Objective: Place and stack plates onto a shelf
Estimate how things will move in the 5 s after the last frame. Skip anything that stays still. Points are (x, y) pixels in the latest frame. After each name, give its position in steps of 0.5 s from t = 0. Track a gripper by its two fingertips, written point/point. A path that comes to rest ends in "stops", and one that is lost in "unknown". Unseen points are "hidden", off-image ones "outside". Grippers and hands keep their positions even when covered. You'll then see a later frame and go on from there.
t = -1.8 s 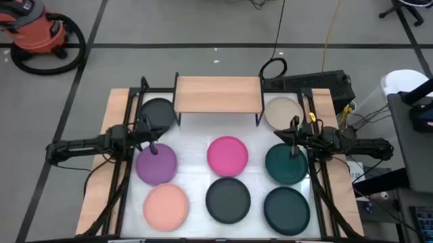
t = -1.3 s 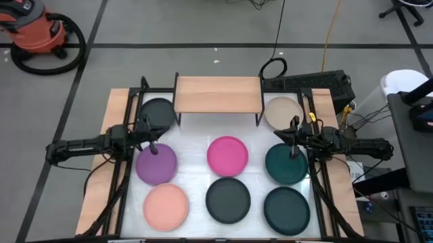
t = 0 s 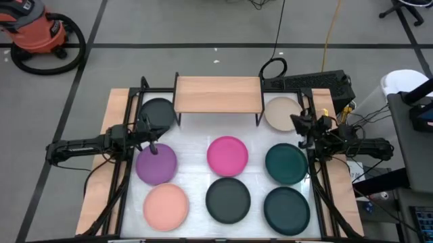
beige plate: (283, 113) (283, 113) (283, 113) (283, 113) (285, 112) (288, 107) (269, 79) (245, 85) (240, 90) (240, 93) (239, 95)
robot's right gripper: (289, 116)/(289, 116) (273, 118)/(274, 116) (272, 121)/(276, 117) (274, 129)/(277, 125) (277, 129)/(280, 126) (277, 122)/(277, 122) (265, 91)/(265, 91) (238, 106)/(238, 106) (237, 112)/(238, 111) (235, 116)/(237, 111) (244, 123)/(246, 118)

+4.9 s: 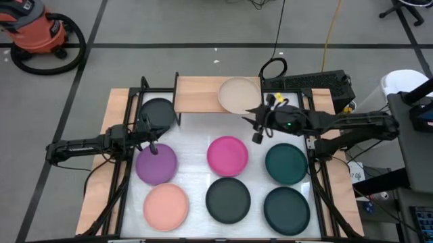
dark gray plate: (157, 115) (157, 115) (157, 115) (157, 115) (157, 115) (157, 115) (157, 115) (151, 109) (142, 99) (185, 74) (226, 82)
robot's left gripper: (170, 128)/(170, 128) (169, 125)/(169, 125) (161, 115)/(161, 115) (173, 117)/(173, 117) (163, 128)/(164, 130) (161, 127)/(165, 133) (158, 128)/(162, 133) (159, 128)/(159, 129) (155, 111)/(155, 112) (193, 93)/(194, 93) (228, 103)/(228, 103)
robot's right gripper: (243, 118)/(245, 112) (245, 147)/(245, 141) (247, 155)/(248, 149) (253, 153)/(253, 147) (257, 151)/(257, 145) (257, 152)/(257, 146) (258, 156)/(258, 150) (258, 156)/(258, 150) (258, 156)/(258, 150) (258, 155)/(258, 149) (268, 154)/(267, 148)

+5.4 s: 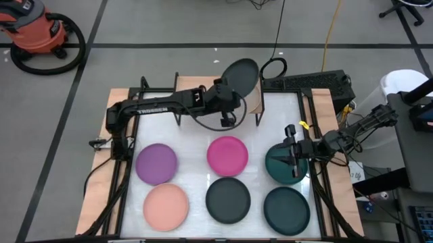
dark gray plate: (239, 78) (242, 84) (240, 91) stops
green plate: (286, 163) (286, 163) (286, 163) (286, 163) (286, 163) (286, 163) (286, 163) (286, 163) (286, 163) (286, 163) (286, 153)
robot's left gripper: (237, 99)/(237, 100) (236, 102)/(236, 104) (232, 99)/(233, 107) (215, 136)/(214, 145) (232, 121)/(233, 130) (232, 121)/(235, 131) (221, 122)/(225, 132) (217, 125)/(222, 134) stops
robot's right gripper: (270, 156)/(269, 150) (271, 157)/(270, 151) (271, 158)/(269, 151) (272, 156)/(271, 150) (272, 156)/(271, 150) (268, 151)/(268, 144) (267, 155)/(267, 150) (270, 166)/(271, 161) (266, 169)/(268, 164) (266, 170)/(268, 166) (269, 167)/(269, 167)

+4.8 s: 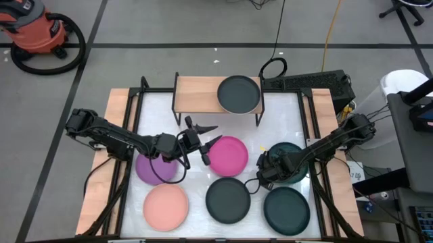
green plate: (287, 163) (284, 139) (281, 116) (246, 87) (237, 93) stops
robot's left gripper: (218, 127)/(222, 135) (218, 127)/(222, 135) (218, 126)/(222, 134) (218, 127)/(222, 136) (218, 128)/(222, 137) (218, 129)/(222, 138) (218, 130)/(222, 139) (216, 136)/(219, 145) (182, 155)/(186, 162) (175, 164)/(180, 170) (172, 163)/(177, 169)
robot's right gripper: (267, 169)/(269, 166) (270, 163)/(271, 163) (273, 128)/(273, 128) (242, 109)/(242, 109) (235, 111)/(235, 110) (243, 110)/(245, 104) (255, 137)/(256, 131) (262, 149)/(262, 144) (263, 150)/(263, 145) (263, 150)/(263, 144) (266, 158)/(265, 153)

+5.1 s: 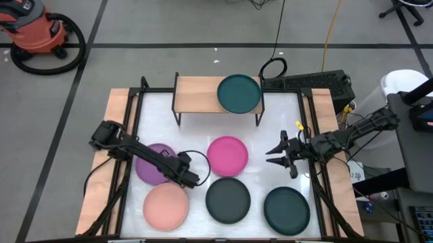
purple plate: (156, 164) (160, 157) (168, 153) (197, 126) (226, 99) (238, 89) (239, 91) stops
robot's left gripper: (172, 164)/(177, 169) (174, 165)/(175, 167) (178, 168)/(178, 168) (203, 143)/(203, 144) (224, 109)/(224, 109) (236, 105)/(236, 108) (230, 92)/(232, 103) (215, 101)/(219, 114) (215, 134)/(218, 146) (210, 133)/(214, 144) (210, 133)/(214, 144)

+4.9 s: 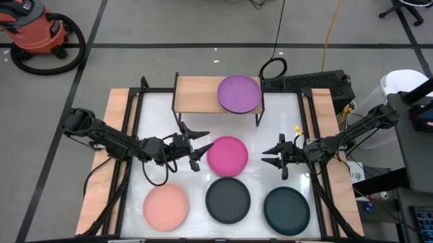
robot's right gripper: (261, 159)/(261, 154) (262, 162)/(261, 157) (262, 165)/(262, 160) (262, 171)/(261, 166) (263, 177)/(262, 171) (270, 190)/(269, 185) (277, 195)/(276, 190) (278, 192)/(277, 188) (275, 190)/(275, 185) (274, 183)/(274, 179) (276, 182)/(276, 178)

